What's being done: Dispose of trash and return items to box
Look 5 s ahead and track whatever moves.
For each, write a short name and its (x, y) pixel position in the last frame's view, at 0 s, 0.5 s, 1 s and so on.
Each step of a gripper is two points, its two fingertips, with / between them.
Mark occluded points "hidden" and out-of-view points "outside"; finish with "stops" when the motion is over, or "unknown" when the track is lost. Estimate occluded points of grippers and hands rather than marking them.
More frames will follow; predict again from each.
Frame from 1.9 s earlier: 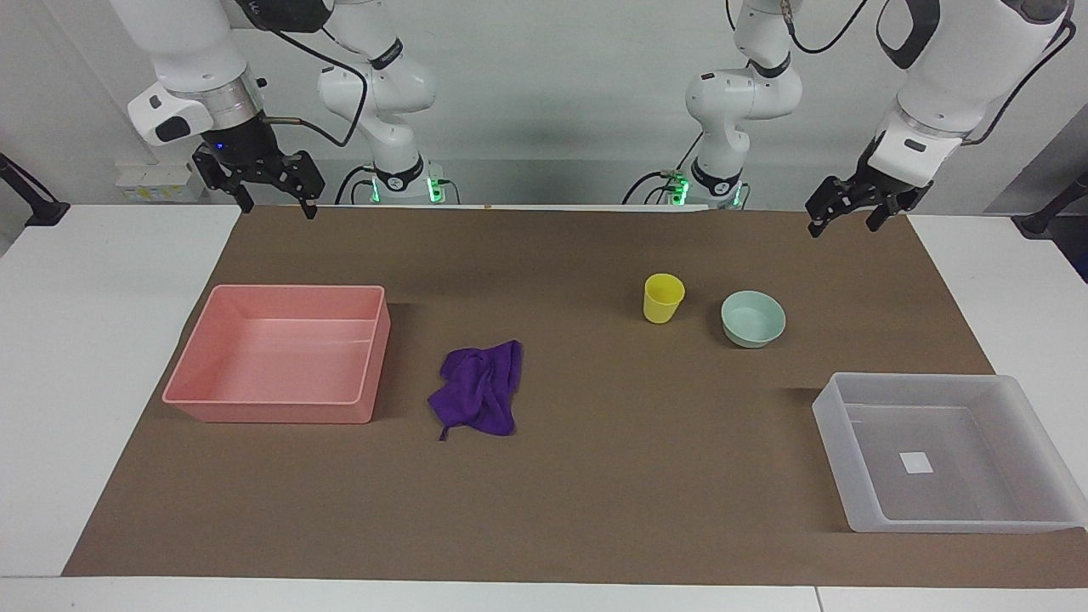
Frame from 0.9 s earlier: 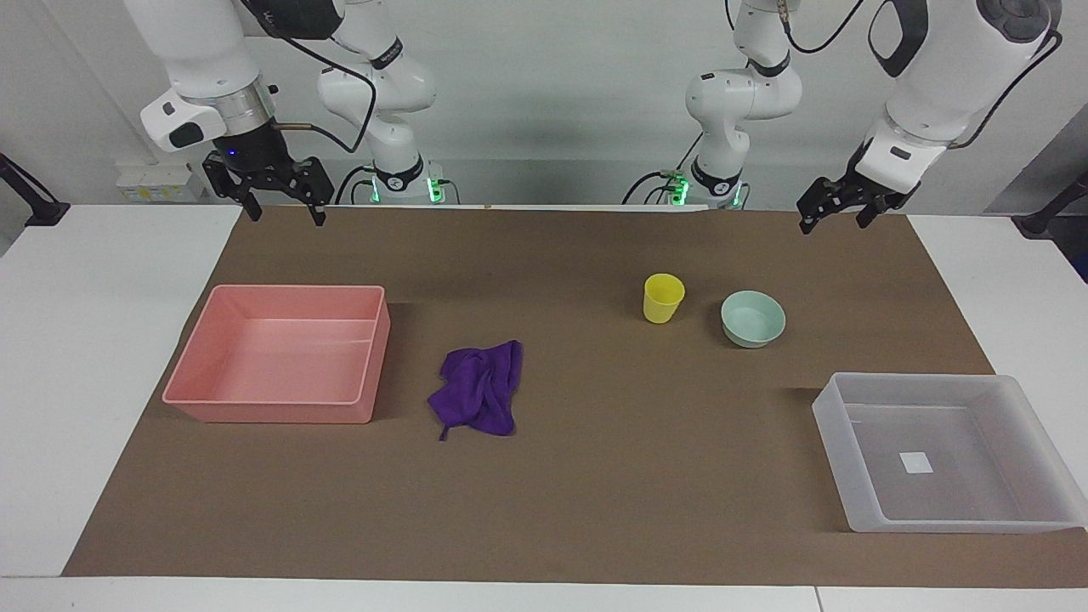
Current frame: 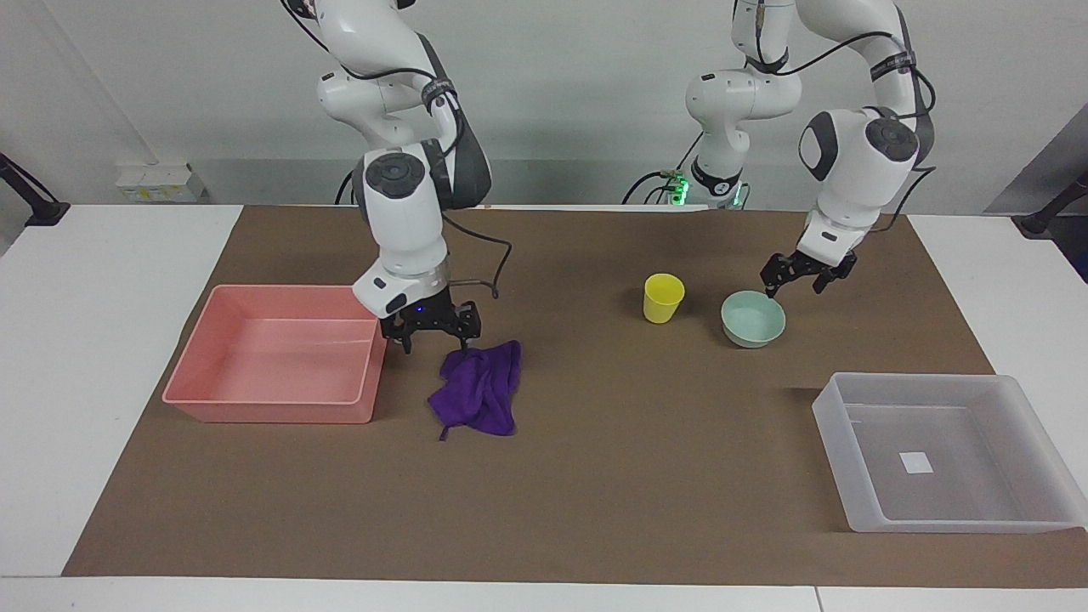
purple cloth: (478, 388) (478, 388) (480, 393) (472, 381) (398, 347) (322, 328) (292, 342) (301, 364) stops
pale green bowl: (753, 318) (753, 318) (743, 311) (763, 292) (845, 316) (908, 368) (915, 419) (894, 450) stops
robot's left gripper: (770, 297)/(814, 292) (753, 311)/(788, 308) (761, 312)/(769, 312) (780, 298)/(781, 298) (872, 284)/(874, 284) (937, 374)/(939, 374) (929, 415)/(931, 414) (912, 439)/(918, 437) (912, 438)/(951, 425) (901, 378)/(944, 367) (755, 323)/(806, 326)
robot's right gripper: (411, 350)/(463, 350) (444, 383)/(492, 382) (457, 388)/(490, 387) (466, 373)/(473, 374) (410, 326)/(416, 327) (297, 303)/(303, 304) (281, 331)/(287, 332) (287, 350)/(298, 352) (276, 348)/(322, 354) (290, 319)/(342, 326) (261, 257)/(318, 266)

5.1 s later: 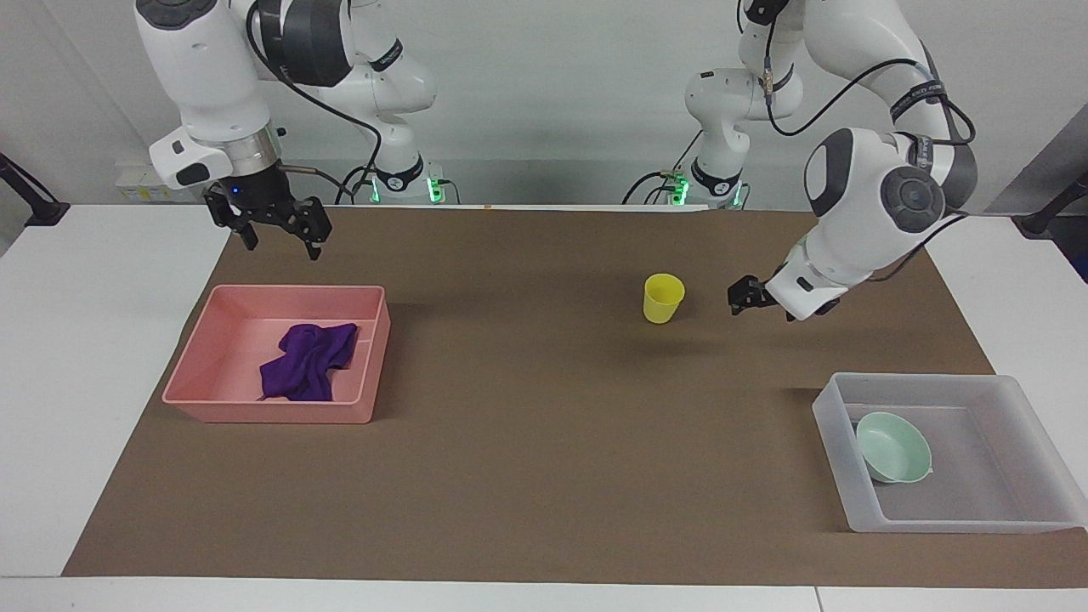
yellow cup: (663, 297) (663, 297) (663, 297) (663, 296) (693, 286) (777, 300) (884, 349) (904, 411) (886, 418) (903, 443) (908, 447)
robot's left gripper: (735, 311)/(786, 316) (673, 286)/(719, 295) (657, 287)/(696, 295) (673, 294)/(678, 295) (697, 292)/(698, 293) (801, 274)/(803, 274) (907, 343)/(909, 342) (923, 402)/(925, 402) (903, 411)/(905, 410) (907, 421)/(934, 414) (900, 371)/(946, 360)
robot's right gripper: (255, 245)/(314, 254) (230, 198)/(291, 206) (236, 200)/(297, 207) (237, 201)/(298, 208) (248, 205)/(308, 210) stops

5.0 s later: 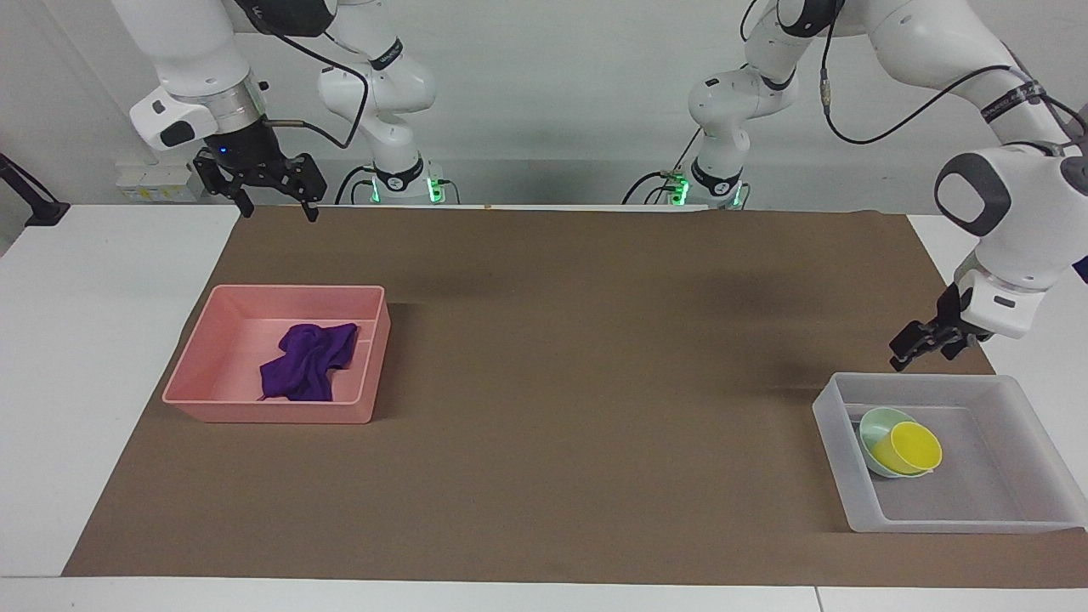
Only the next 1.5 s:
robot's left gripper: (900, 364)/(947, 354) (879, 278)/(932, 270) (840, 246)/(894, 239) (824, 252)/(880, 246)

